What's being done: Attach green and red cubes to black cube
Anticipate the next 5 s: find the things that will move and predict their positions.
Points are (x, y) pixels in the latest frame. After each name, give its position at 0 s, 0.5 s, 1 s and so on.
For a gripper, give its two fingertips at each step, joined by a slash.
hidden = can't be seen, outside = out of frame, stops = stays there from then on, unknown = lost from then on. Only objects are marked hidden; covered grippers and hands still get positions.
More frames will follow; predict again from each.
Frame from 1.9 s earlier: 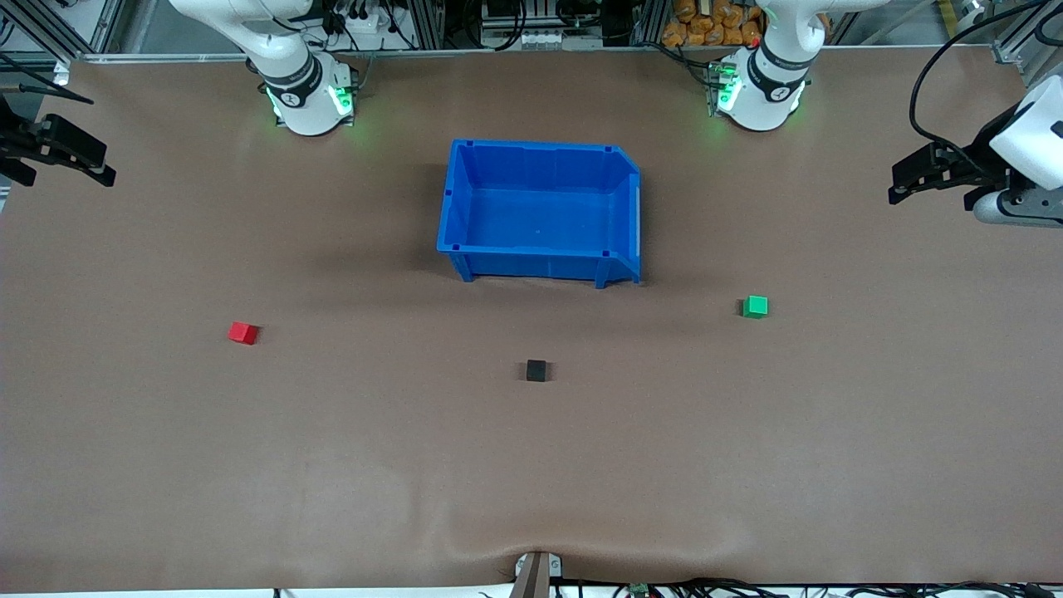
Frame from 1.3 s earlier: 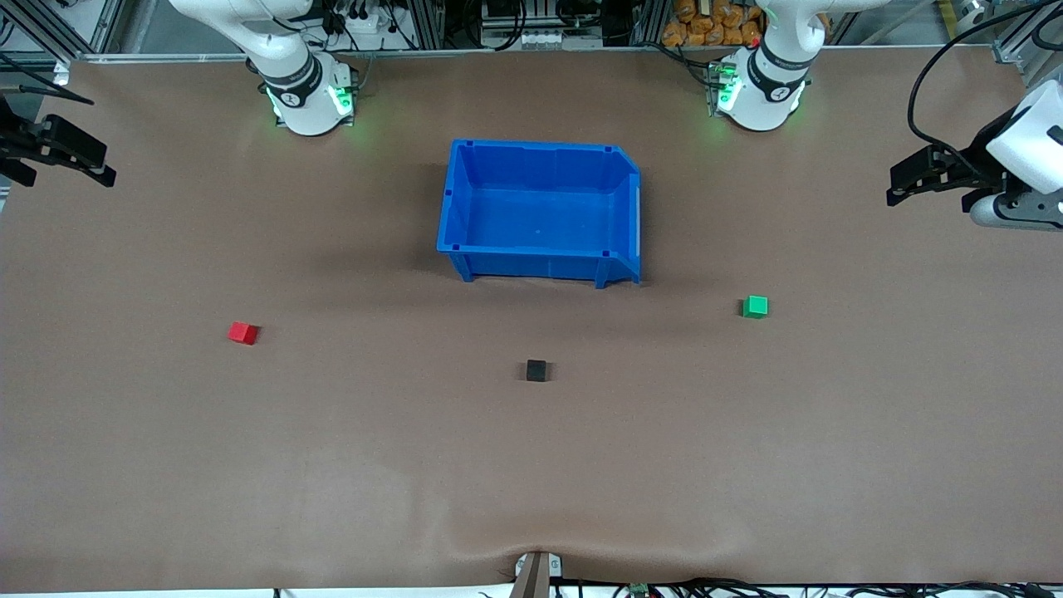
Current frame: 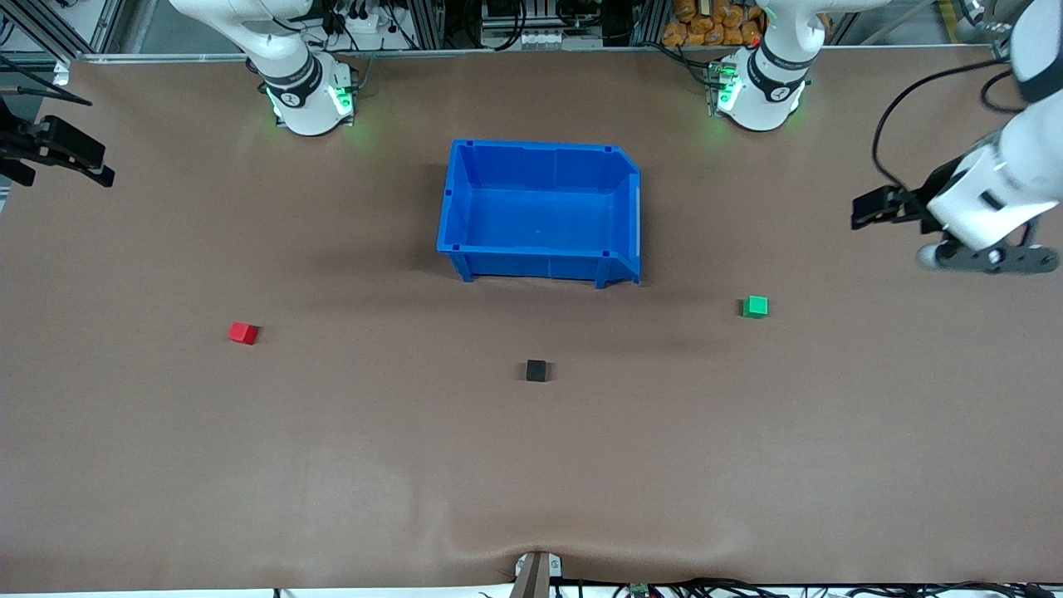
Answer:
red cube: (244, 334) (244, 334) (244, 334) (244, 334) (244, 334) (244, 334) (244, 334) (244, 334) (261, 336) (290, 340) (326, 345)
green cube: (756, 306) (756, 306) (756, 306) (756, 306) (756, 306) hidden hidden (752, 306) (721, 319) (669, 340) (621, 358)
robot's left gripper: (858, 228)/(923, 231) (811, 263)/(868, 265) (773, 288)/(822, 289) (748, 302)/(792, 305) (739, 308)/(782, 309) (738, 312)/(779, 312) (738, 315)/(775, 316) (739, 317)/(759, 317) (740, 333)/(757, 327) (708, 363)/(718, 348) (623, 371)/(625, 353)
robot's right gripper: (28, 170)/(104, 171) (28, 170)/(104, 171) (29, 170)/(105, 172) (33, 178)/(108, 179) (66, 215)/(134, 217) (88, 247)/(148, 253) (137, 285)/(189, 290) (181, 332)/(225, 338) (213, 332)/(241, 336) (232, 338)/(248, 341) (312, 337)/(324, 349)

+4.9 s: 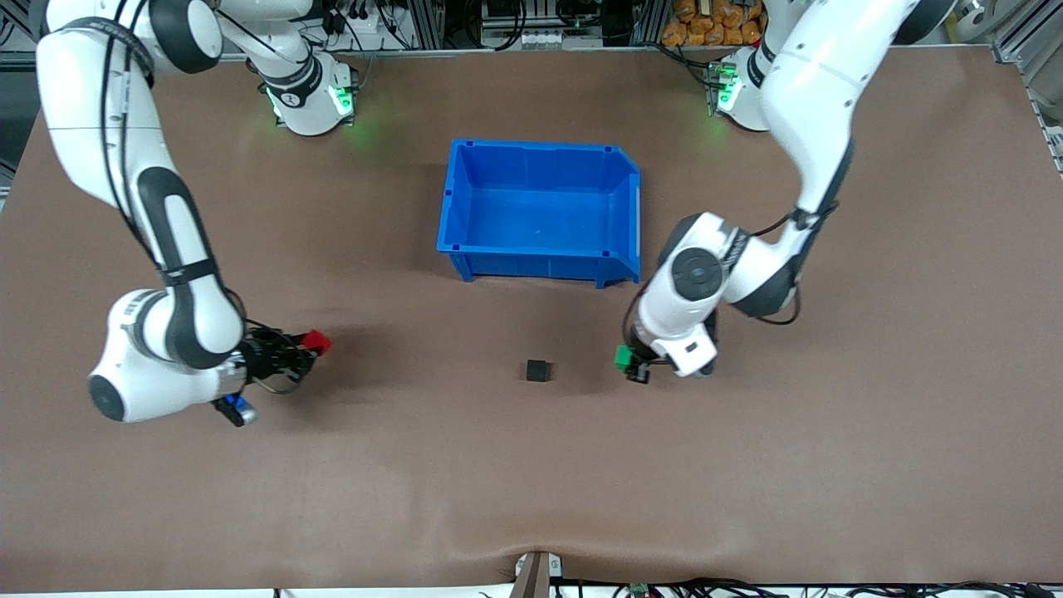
red cube: (316, 344) (391, 354) (454, 365) (488, 372) (501, 371) (511, 370) stops
green cube: (625, 357) (598, 367) (574, 371) (558, 369) stops
robot's left gripper: (633, 370)/(635, 351) (607, 380)/(607, 362) (583, 384)/(583, 366) (566, 379)/(566, 361) (561, 380)/(562, 360) (565, 390)/(566, 348) (616, 400)/(621, 352) (707, 395)/(725, 345) (798, 368)/(830, 323) (857, 303)/(912, 278) (907, 219)/(978, 219)
robot's right gripper: (299, 338)/(312, 349) (392, 335)/(400, 352) (451, 361)/(452, 381) (484, 365)/(482, 384) (491, 365)/(489, 384) (509, 362)/(506, 381) (502, 354)/(497, 398) (409, 395)/(407, 444) (275, 369)/(289, 420) (93, 288)/(137, 316) (9, 196)/(82, 189)

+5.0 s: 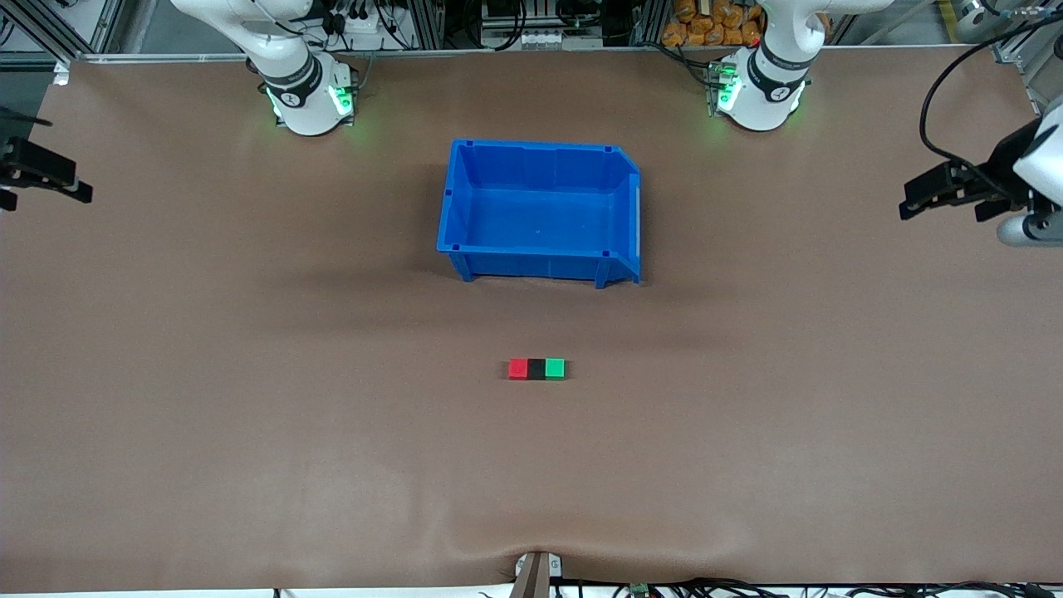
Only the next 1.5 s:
robot's right gripper: (9, 196)/(82, 189) (31, 192)/(111, 184) outside/(85, 172) outside/(68, 168)

